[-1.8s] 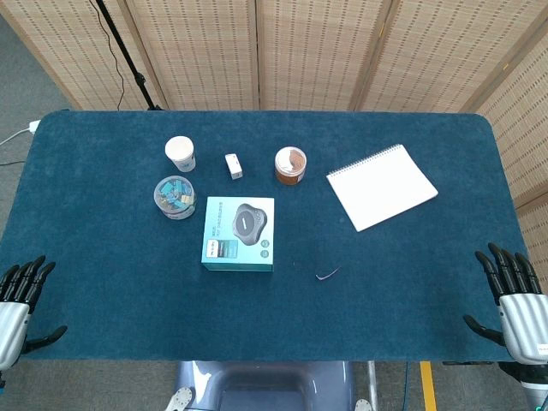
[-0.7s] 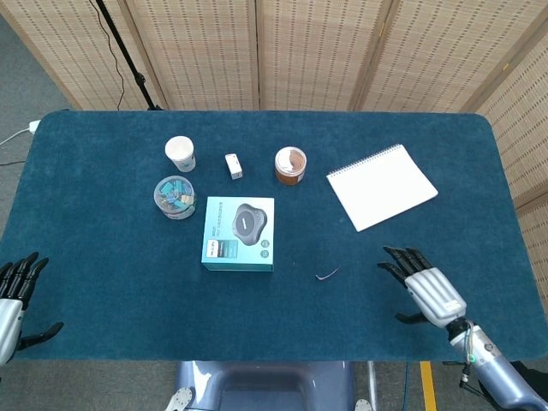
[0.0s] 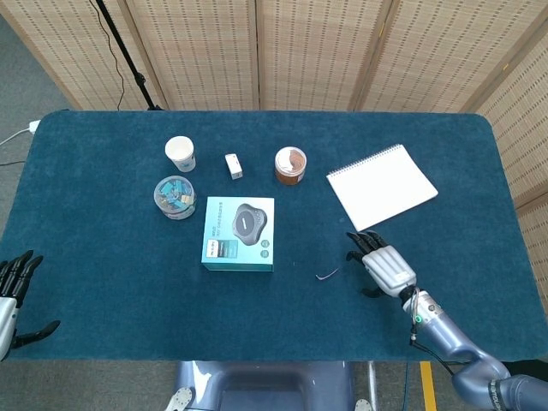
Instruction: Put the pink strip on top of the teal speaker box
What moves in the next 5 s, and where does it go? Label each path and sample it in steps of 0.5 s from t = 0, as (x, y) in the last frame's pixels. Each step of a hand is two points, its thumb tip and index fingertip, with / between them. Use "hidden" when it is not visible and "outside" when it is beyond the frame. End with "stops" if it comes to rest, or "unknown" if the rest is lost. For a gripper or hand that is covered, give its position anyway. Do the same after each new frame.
pink strip: (327, 276) (327, 276) (327, 276) (330, 278) (330, 275) (333, 265) (335, 241) (302, 229) (273, 223) (256, 226) (248, 236)
left robot hand: (59, 321)/(42, 256) (57, 320)/(39, 255) (56, 319)/(37, 255) (56, 319)/(36, 255) (56, 320)/(35, 255) stops
right robot hand: (362, 291)/(348, 259) (348, 280)/(337, 260) (342, 280)/(336, 268) (342, 279)/(337, 270) (342, 276)/(338, 269) (345, 265)/(341, 260) (347, 242)/(344, 236) (315, 229)/(311, 222) (287, 222)/(282, 215) (267, 227)/(262, 221) (256, 237)/(250, 231)

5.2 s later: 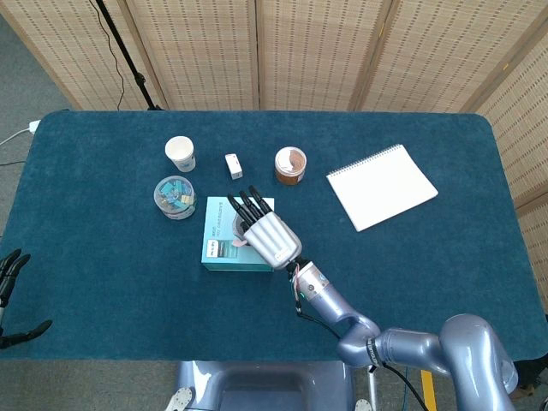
left robot hand: (51, 321)/(30, 255) (52, 321)/(31, 255) (64, 311)/(46, 245) (97, 288)/(95, 223) (138, 272)/(152, 213) (174, 269)/(197, 223) (205, 270)/(226, 230) (228, 276)/(237, 235) (236, 277)/(240, 239) (240, 277)/(240, 243) (237, 277)/(236, 243)
right robot hand: (252, 241)/(246, 235) (254, 239)/(235, 214) (329, 222)/(303, 173) (398, 245)/(383, 188) (446, 279)/(448, 219) (465, 290)/(480, 229) (468, 291)/(487, 230) stops

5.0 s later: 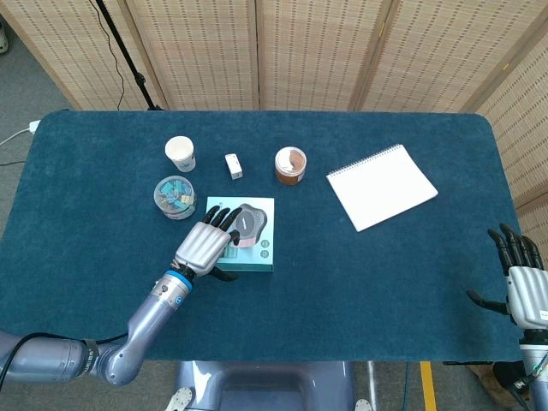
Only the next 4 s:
left robot hand: (237, 277)/(236, 243) (237, 274)/(235, 242) (236, 272)/(233, 241) (239, 276)/(237, 243) (237, 274)/(234, 241) (236, 276)/(234, 242) (233, 276)/(231, 242) (233, 280)/(232, 247) (208, 266)/(207, 208)

